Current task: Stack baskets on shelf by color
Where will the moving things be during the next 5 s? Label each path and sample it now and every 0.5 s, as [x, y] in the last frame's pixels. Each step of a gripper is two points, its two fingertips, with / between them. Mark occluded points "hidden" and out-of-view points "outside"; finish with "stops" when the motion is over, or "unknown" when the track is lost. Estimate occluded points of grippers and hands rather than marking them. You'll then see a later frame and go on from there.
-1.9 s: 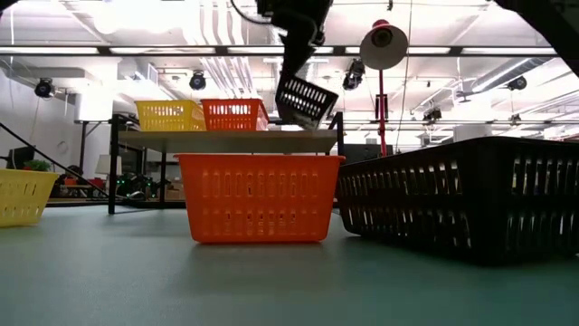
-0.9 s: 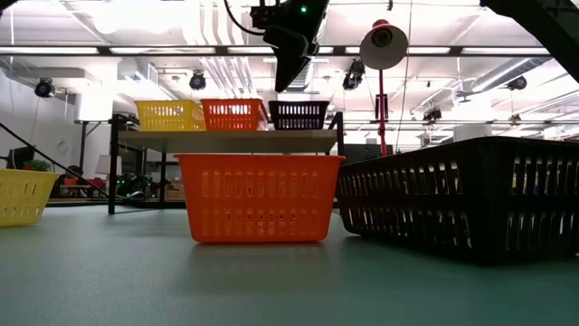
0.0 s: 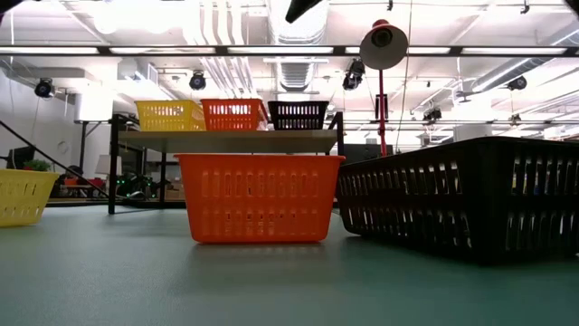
orange plastic basket: [260, 197] [260, 197] [260, 197] [260, 197] [260, 197] [260, 197] [260, 197] [260, 197] [260, 197] [261, 187] [271, 104]
robot's left gripper: outside outside outside [232, 61]/[231, 59] [267, 41]/[267, 37] [320, 40]/[321, 35] [266, 85]/[270, 63] [261, 138]/[268, 114] [245, 178]/[250, 166] [263, 175]/[265, 170] [273, 63]/[273, 63]
robot's right gripper: [285, 24]/[285, 24] [295, 21]/[295, 21] outside [389, 7]/[389, 7] outside outside outside outside outside [401, 4]/[401, 4] [401, 5]/[401, 5]

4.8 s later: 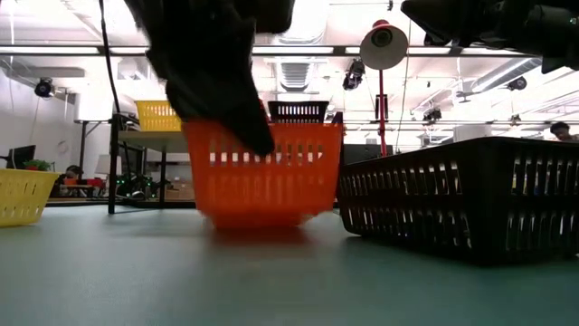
orange plastic basket: [264, 172] [272, 42] [256, 12] [238, 51] [240, 85] [238, 92] [238, 96] [237, 104] [236, 111] stops
robot's left gripper: [269, 140]/[269, 140] outside outside [232, 38]/[232, 38] [232, 78]/[232, 78] [232, 81]/[232, 81] [233, 81]/[232, 81] [239, 56]/[238, 53] outside [99, 121]/[101, 113] outside
robot's right gripper: [401, 4]/[401, 4] [401, 7]/[401, 7] [401, 8]/[401, 8] [401, 8]/[401, 8] [400, 13]/[400, 13] [400, 13]/[400, 13] [400, 13]/[400, 13] [400, 13]/[400, 13] [400, 15]/[400, 15] [400, 18]/[400, 18] [397, 27]/[397, 27]

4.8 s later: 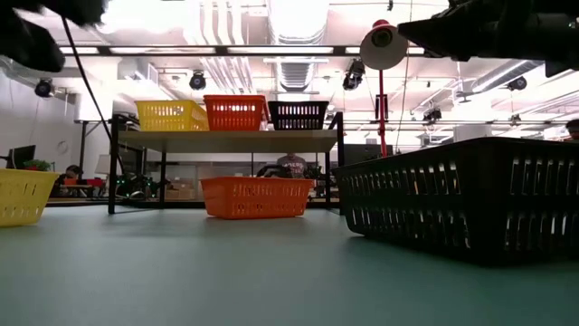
yellow plastic basket: [11, 197] [11, 197] [9, 197] [4, 190] [32, 142] [120, 57] [164, 35] [177, 55] [187, 73] [179, 82] [171, 91]
robot's left gripper: outside outside outside outside outside outside outside [208, 15]/[208, 15] [190, 65]/[190, 65] [185, 71]/[185, 71] [176, 86]/[176, 86]

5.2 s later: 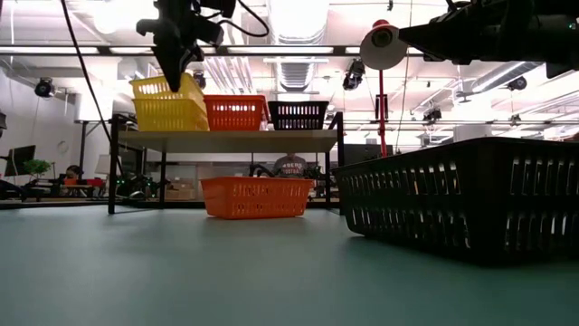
yellow plastic basket: [168, 95] [166, 98] [167, 111] stops
robot's left gripper: [172, 91]/[172, 91] [170, 93]/[170, 93] [173, 92]/[170, 91] [198, 56]/[197, 54] outside outside outside outside outside outside [160, 0]/[160, 0]
robot's right gripper: [397, 32]/[397, 32] [397, 32]/[397, 32] [397, 33]/[397, 33] [397, 33]/[397, 33] [397, 38]/[397, 38] [395, 46]/[395, 46] [397, 70]/[397, 70] [355, 70]/[355, 70] [304, 94]/[304, 94] [239, 105]/[245, 108] [189, 134]/[206, 135]

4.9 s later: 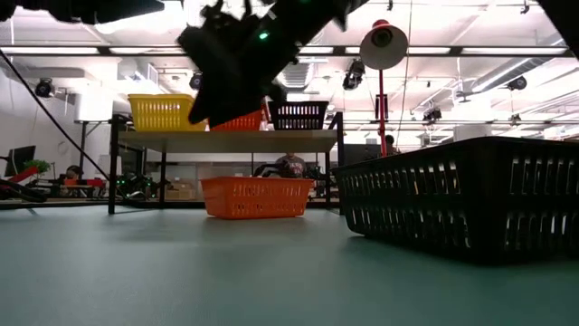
orange plastic basket: [256, 197] [256, 197] [251, 195] [219, 170] [210, 85] [227, 27] [233, 34] [235, 57] [237, 80] [242, 88] [238, 109]
robot's left gripper: [162, 1]/[162, 1] [160, 1]/[160, 1] outside outside outside stops
robot's right gripper: [191, 122]/[208, 125] [201, 186]/[218, 182] [211, 191]/[216, 189] [207, 165]/[208, 165] [212, 65]/[212, 65] outside [232, 23]/[232, 23] [234, 48]/[234, 48] [234, 74]/[234, 74] [236, 75]/[237, 75] [234, 70]/[236, 70]

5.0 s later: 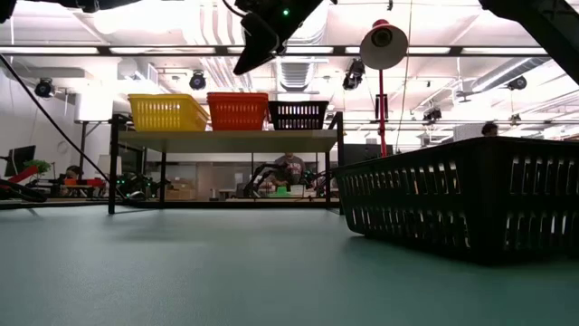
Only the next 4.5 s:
robot's right gripper: [234, 70]/[236, 70] [233, 90]/[233, 90] [224, 91]/[224, 91] [242, 66]/[242, 66] [255, 81]/[255, 81] [257, 95]/[257, 95] [275, 81]/[275, 81] [330, 49]/[330, 49] [392, 92]/[392, 92] [434, 146]/[440, 145]

